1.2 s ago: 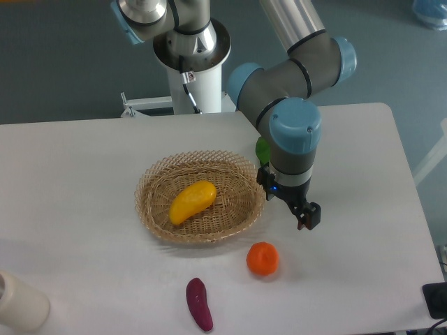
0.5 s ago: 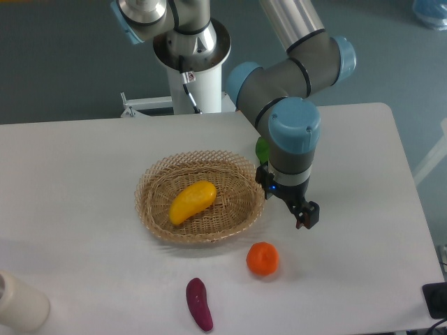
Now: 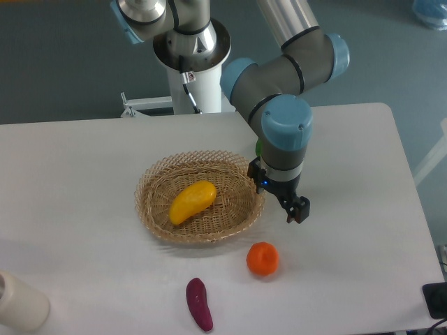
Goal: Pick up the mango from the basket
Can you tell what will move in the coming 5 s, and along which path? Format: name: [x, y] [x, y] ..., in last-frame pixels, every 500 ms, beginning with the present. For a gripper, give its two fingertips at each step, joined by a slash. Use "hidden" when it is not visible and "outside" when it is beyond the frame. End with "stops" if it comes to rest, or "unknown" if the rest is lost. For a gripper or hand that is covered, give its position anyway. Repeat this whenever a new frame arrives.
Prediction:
yellow mango: [192, 201] [192, 201] [192, 201] [192, 201] [192, 201] [193, 200] [195, 200] [205, 200] [222, 200] [247, 201] [270, 204]
gripper: [290, 220]/[262, 193] [260, 215]/[232, 190] [223, 204]/[198, 178] [205, 208]/[178, 186] [205, 211]/[177, 188] [201, 211]/[173, 190] [193, 211]/[182, 203] [196, 212]/[186, 205] [220, 207]/[208, 199] [248, 210]/[235, 201] [272, 214]/[257, 204]

